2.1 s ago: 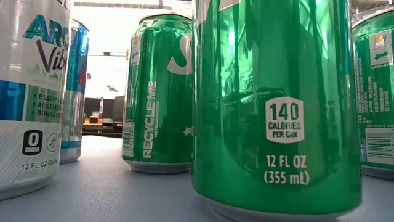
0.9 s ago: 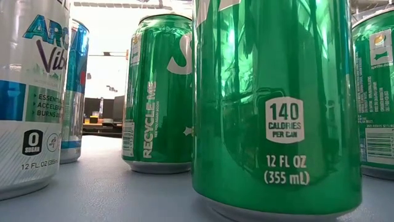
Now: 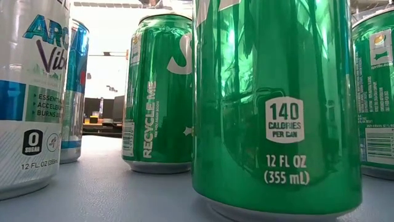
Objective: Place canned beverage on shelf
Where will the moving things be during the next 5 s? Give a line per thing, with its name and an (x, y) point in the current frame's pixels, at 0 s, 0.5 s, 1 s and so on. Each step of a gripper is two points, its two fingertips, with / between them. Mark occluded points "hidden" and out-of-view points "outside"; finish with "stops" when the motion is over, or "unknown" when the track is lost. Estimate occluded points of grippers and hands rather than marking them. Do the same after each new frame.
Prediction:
robot's right gripper: outside outside outside outside outside outside outside outside outside outside (214, 16)/(220, 20)

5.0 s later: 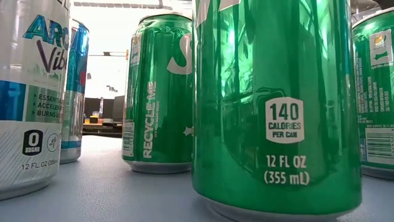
robot's right gripper: (214, 16)/(220, 20) (227, 33)/(233, 35) (224, 41)/(229, 43) (224, 42)/(230, 45) (220, 39)/(228, 43) (221, 40)/(229, 44) (225, 32)/(232, 37) (237, 30)/(240, 36) (236, 51)/(237, 53) (232, 63)/(233, 64) (229, 62)/(230, 63)

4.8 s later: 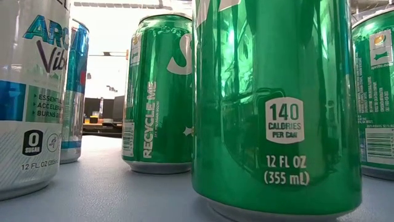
robot's right gripper: (231, 63)/(231, 63) (228, 62)/(228, 62) (227, 60)/(227, 60) (237, 31)/(237, 32) (254, 20)/(257, 23) (254, 19)/(257, 24) (254, 18)/(257, 23) (251, 14)/(254, 21) (252, 12)/(256, 20) stops

